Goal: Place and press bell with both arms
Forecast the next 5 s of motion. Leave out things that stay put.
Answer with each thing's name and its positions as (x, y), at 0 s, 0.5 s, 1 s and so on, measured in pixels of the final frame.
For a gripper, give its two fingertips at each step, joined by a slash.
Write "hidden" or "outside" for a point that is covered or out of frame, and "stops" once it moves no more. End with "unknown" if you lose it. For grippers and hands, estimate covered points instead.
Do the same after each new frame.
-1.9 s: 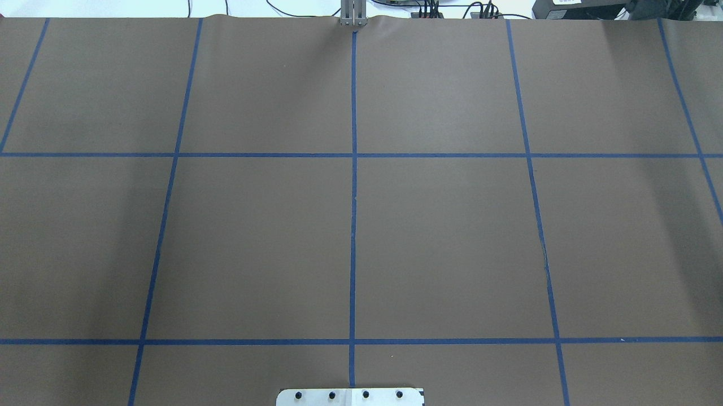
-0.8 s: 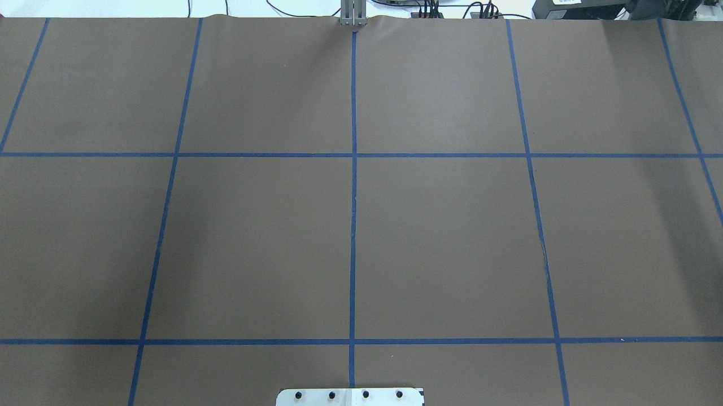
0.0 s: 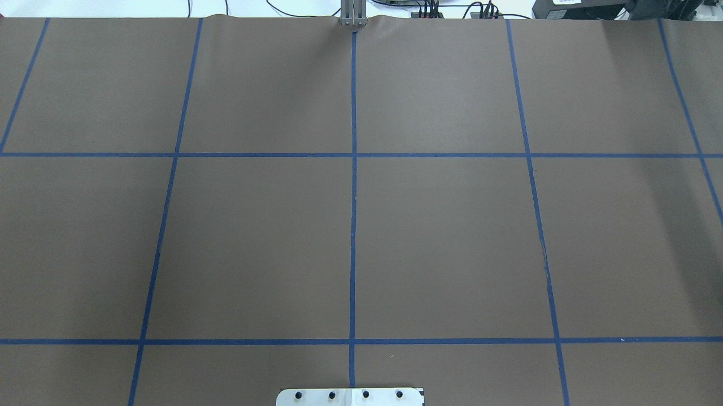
robot's left gripper: outside outside outside outside/(8, 281) outside outside outside outside outside outside outside

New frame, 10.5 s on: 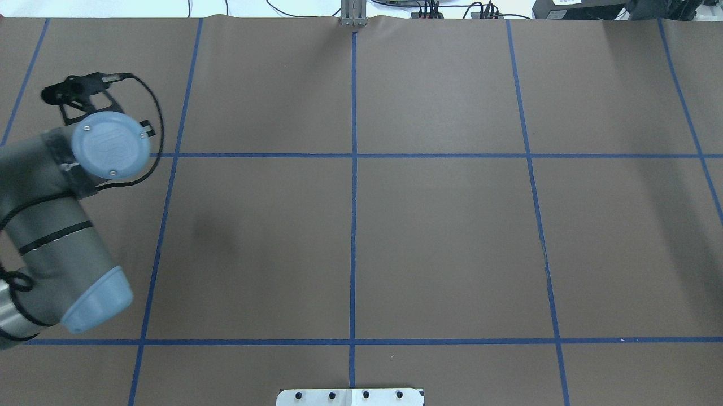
light blue call bell: hidden hidden (284, 116) (327, 136) (345, 140) (353, 142) (352, 147) (350, 152) (355, 160) (355, 163) hidden
robot's left gripper: (89, 148)/(123, 136) (204, 121)/(235, 116) (272, 120)/(301, 118) (313, 136)/(342, 136) (333, 140)/(360, 140) (340, 140)/(367, 142) (334, 144)/(361, 146) (335, 148)/(361, 150) (340, 154)/(366, 156) (338, 156)/(374, 160) (343, 136)/(383, 142)

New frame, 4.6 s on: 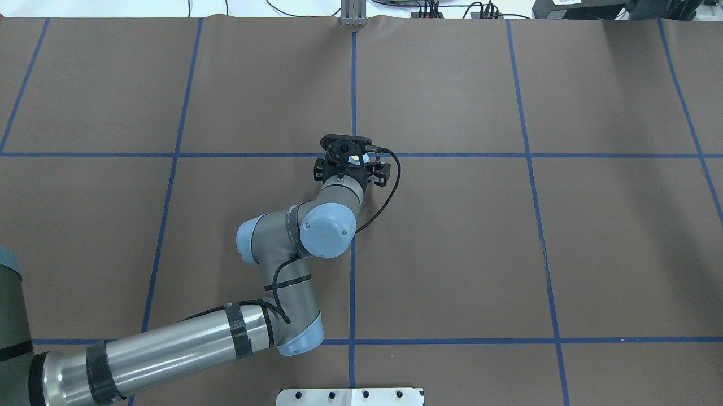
robot's left gripper: (338, 156)/(375, 160) (343, 130)/(383, 136) (324, 92)/(364, 98) (286, 80)/(327, 85) (199, 79)/(241, 93) (104, 83)/(147, 100) (25, 86)/(68, 105) (14, 87)/(56, 107) stops
robot's right gripper: outside outside (677, 84)/(715, 81) (557, 96)/(570, 97) (449, 110)/(449, 110) (385, 114)/(385, 114) (357, 121)/(357, 121) (351, 134)/(351, 134) (352, 144)/(352, 144) (357, 149)/(357, 149) (358, 153)/(358, 153)

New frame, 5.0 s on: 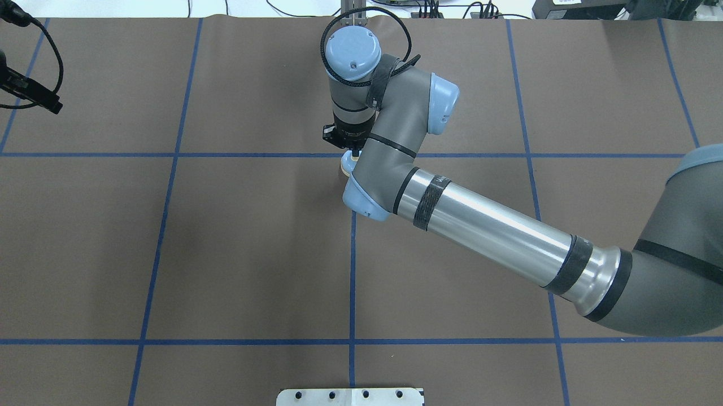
robot's left gripper: (14, 87)/(57, 108) (14, 88)/(57, 108) (11, 88)/(54, 108) outside outside outside outside outside outside outside outside
robot's right gripper: (358, 153)/(358, 153) (357, 153)/(357, 153) (360, 126)/(360, 126) (430, 115)/(465, 116) (567, 121)/(612, 116) (710, 135)/outside outside outside outside stops

